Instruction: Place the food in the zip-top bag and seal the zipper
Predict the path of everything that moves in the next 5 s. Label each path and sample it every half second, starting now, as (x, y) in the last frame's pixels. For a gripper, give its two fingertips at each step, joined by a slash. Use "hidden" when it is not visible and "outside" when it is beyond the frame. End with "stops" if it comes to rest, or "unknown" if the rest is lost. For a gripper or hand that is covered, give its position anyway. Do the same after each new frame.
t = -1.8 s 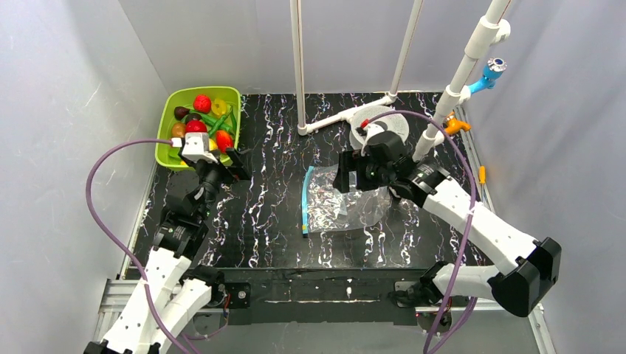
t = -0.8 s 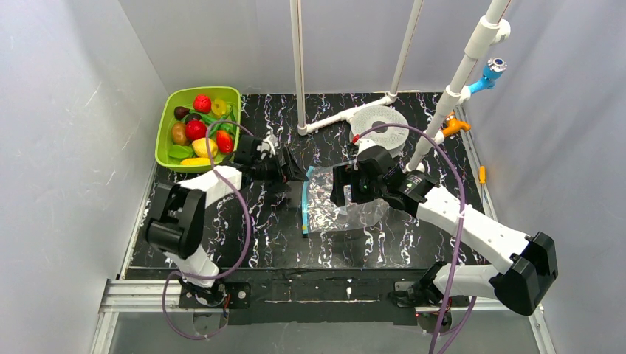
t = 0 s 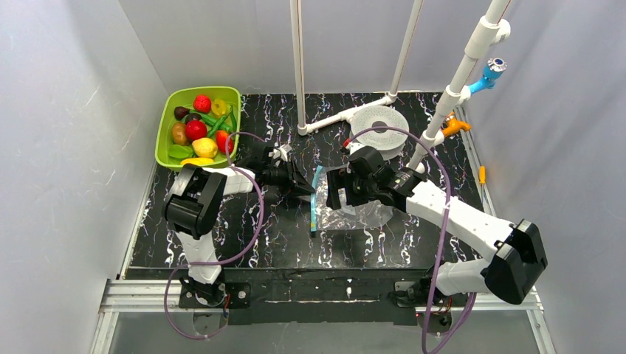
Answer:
clear zip-top bag with blue zipper: (350, 198) (350, 196) (332, 166) (325, 155) (330, 160) (335, 163) (325, 159) (327, 155) (322, 160) (317, 166) (316, 167)
robot's left gripper: (314, 192)/(315, 191) (315, 190)/(315, 190) (307, 157)/(307, 157) (303, 160)/(303, 160) (310, 163)/(310, 163) (315, 167)/(315, 167) (307, 168)/(319, 170) (292, 155)/(307, 161) (290, 166)/(306, 167) (291, 164)/(304, 168) (291, 171)/(304, 174)
robot's right gripper: (327, 203)/(353, 198) (326, 206)/(352, 200) (323, 205)/(349, 195) (309, 194)/(338, 185) (303, 179)/(329, 172) (309, 174)/(320, 171) (325, 173)/(325, 173) (333, 165)/(333, 165) (327, 171)/(327, 171) (322, 178)/(322, 178) (324, 176)/(324, 176)

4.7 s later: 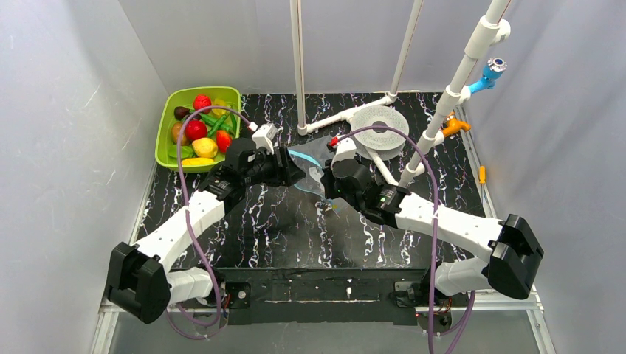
clear zip-top bag with blue zipper: (317, 167) (315, 166) (318, 171) (321, 173) (324, 172) (330, 174) (334, 177) (333, 179) (329, 179) stops
yellow lemon: (204, 148) (204, 148) (204, 148) (204, 148) (204, 148) (204, 148) hidden (204, 148) (205, 148) (207, 141) (248, 139)
robot's left gripper: (294, 171)/(306, 174) (292, 171)/(302, 174) (302, 177)/(303, 177) (303, 177)/(303, 177) (294, 173)/(305, 177) (260, 171)/(285, 176) (219, 163)/(247, 156) (200, 147)/(223, 136) (197, 149)/(217, 137) (201, 143)/(214, 135) (240, 133)/(251, 127)
robot's right gripper: (322, 178)/(322, 178) (323, 176)/(324, 176) (320, 177)/(324, 176) (317, 166)/(326, 162) (325, 166)/(325, 166) (326, 173)/(326, 173) (332, 182)/(332, 182) (330, 184)/(330, 184) (324, 186)/(324, 186) stops

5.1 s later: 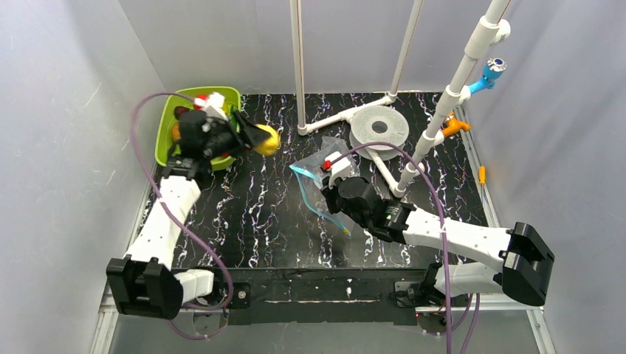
clear zip-top bag with blue zipper: (328, 181) (335, 186) (335, 192) (339, 195) (338, 196) stops
yellow lemon: (263, 140) (317, 186) (319, 201) (320, 202) (343, 207) (346, 208) stops
robot's left gripper: (260, 139)/(271, 136) (312, 183)/(318, 189) (315, 204)/(323, 207) (312, 194)/(324, 195) (304, 187)/(322, 190) (268, 171)/(293, 173) (211, 164)/(238, 154) (185, 154)/(205, 137) (180, 152)/(194, 142) (180, 162)/(196, 149) (182, 162)/(192, 154)

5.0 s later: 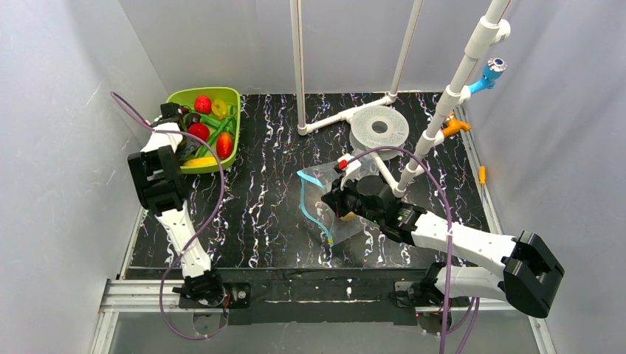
green star fruit: (183, 152) (204, 147) (239, 145) (292, 170) (316, 196) (312, 209) stops
robot's left gripper: (182, 162)/(192, 154) (173, 146)/(184, 136) (242, 157)/(254, 151) (300, 187)/(309, 187) (318, 212)/(325, 213) (310, 226)/(319, 227) (310, 217)/(319, 218) (305, 212)/(320, 214) (285, 208)/(303, 214) (225, 173)/(257, 171) (212, 149)/(239, 141)
robot's right gripper: (322, 197)/(322, 197) (322, 197)/(322, 197) (322, 197)/(322, 197) (323, 196)/(323, 196) (325, 195)/(325, 195) (321, 198)/(321, 198) (312, 205)/(312, 205) (313, 205)/(313, 205) (314, 202)/(314, 202) stops

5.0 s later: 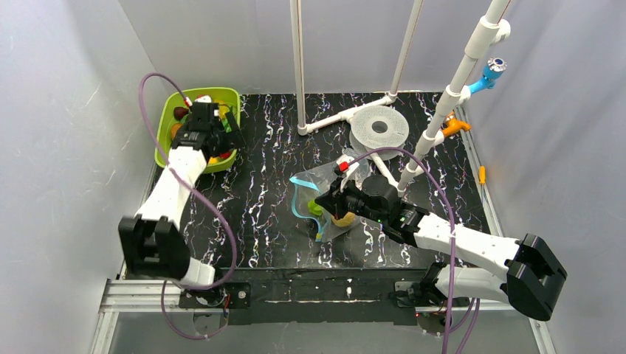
clear zip-top bag with blue zipper: (329, 197) (329, 197) (329, 197) (328, 197) (328, 197) (328, 197) (330, 201) (333, 206) (334, 210) (331, 213) (321, 214)
yellow lemon: (342, 216) (343, 215) (343, 215) (344, 215) (344, 215) (344, 215) (343, 220) (342, 226) (341, 229) (339, 232) (335, 231)
green star fruit: (316, 207) (316, 207) (316, 208) (316, 209) (316, 209) (316, 209) (316, 213) (315, 217) (315, 219) stops
red-orange mango: (224, 146) (224, 146) (224, 147) (221, 146) (221, 137) (271, 164) (283, 183) (295, 201) (302, 211) (302, 209) (298, 209)
robot's left gripper: (212, 150)/(239, 142) (208, 146)/(228, 136) (218, 154)/(233, 146) (220, 153)/(231, 148) (209, 135)/(222, 130) (264, 172)/(276, 172) (286, 212)/(297, 214) (298, 223)/(309, 224) (301, 214)/(312, 213) (296, 209)/(312, 210) (286, 199)/(302, 204)
robot's right gripper: (316, 199)/(316, 199) (316, 199)/(316, 199) (316, 200)/(316, 200) (315, 201)/(315, 201) (315, 202)/(315, 202) (315, 201)/(315, 201) (317, 198)/(317, 198) (311, 208)/(311, 208) (309, 211)/(309, 211) (309, 210)/(309, 210) (306, 200)/(306, 200)

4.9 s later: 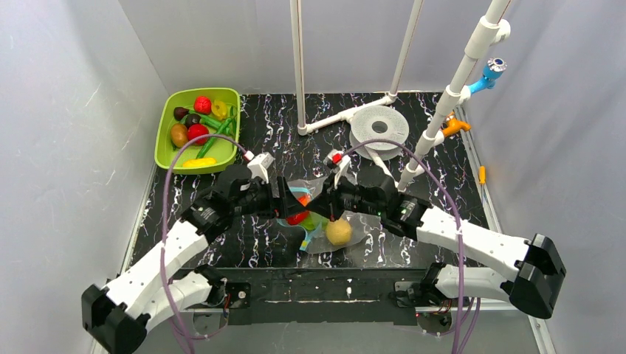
clear zip-top bag with blue zipper: (323, 215) (312, 210) stops
yellow lemon: (337, 232) (326, 226) stops
dark red apple: (198, 134) (198, 134) (198, 134) hidden (198, 134) (197, 134) (196, 133) (195, 130) (226, 138) (269, 169) (294, 193)
robot's left gripper: (289, 206)/(305, 209) (249, 193)/(269, 202) (236, 184)/(265, 184) (208, 167)/(236, 159) (199, 150)/(222, 138) (190, 139)/(208, 123) (191, 145)/(202, 128) (190, 137)/(201, 124) (205, 120)/(218, 112) (271, 164)/(279, 169) (302, 195)/(311, 200)
robot's right gripper: (306, 206)/(306, 206) (308, 189)/(308, 189) (314, 194)/(314, 194) (316, 191)/(316, 191) (315, 197)/(315, 197) (314, 200)/(314, 200) (313, 201)/(313, 201) (313, 201)/(313, 201) (311, 203)/(311, 203) (311, 201)/(311, 201) (311, 197)/(311, 197)

